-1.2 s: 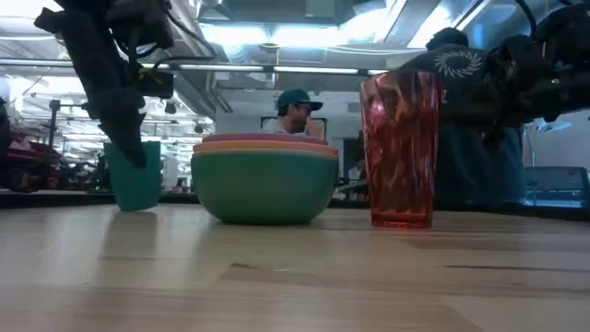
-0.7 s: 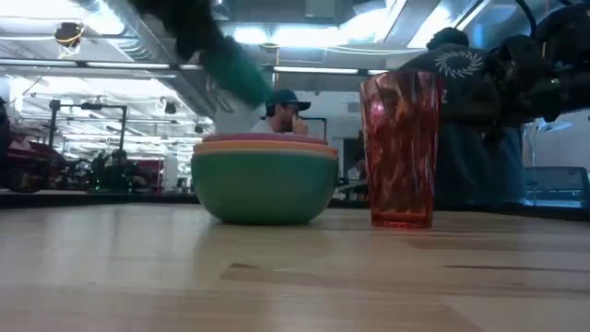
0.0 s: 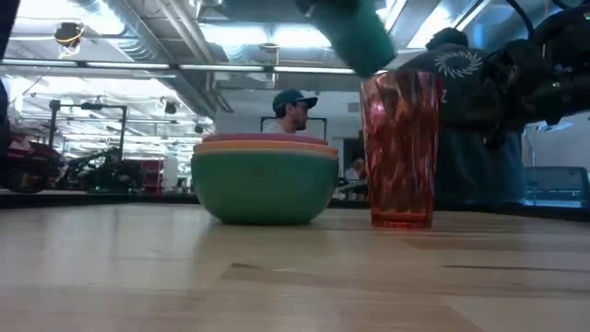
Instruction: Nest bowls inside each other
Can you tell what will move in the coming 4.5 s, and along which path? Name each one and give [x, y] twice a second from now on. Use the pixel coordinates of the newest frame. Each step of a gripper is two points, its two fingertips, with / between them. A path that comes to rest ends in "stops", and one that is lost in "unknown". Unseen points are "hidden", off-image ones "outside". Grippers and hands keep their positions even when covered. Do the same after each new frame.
teal plastic cup: [353, 33] [372, 27] [378, 70] [379, 130] [379, 154] stops
red translucent tumbler: [401, 148] [401, 148] [386, 148] [381, 147] stops
left gripper: [356, 12]/[351, 12] [373, 6]/[371, 4] [379, 53]/[376, 49] [374, 53]/[376, 44] [341, 42]/[319, 35] [268, 40]/[225, 49] [191, 42]/[147, 83] [162, 41]/[126, 96] [157, 45]/[122, 100] [154, 42]/[121, 98]
right gripper: [431, 120]/[490, 150] [437, 124]/[490, 153] [441, 125]/[491, 154] [441, 126]/[491, 155] [441, 126]/[491, 154] [448, 122]/[491, 153] [447, 86]/[483, 124] [469, 80]/[497, 126] [480, 78]/[510, 126] [483, 66]/[501, 117]

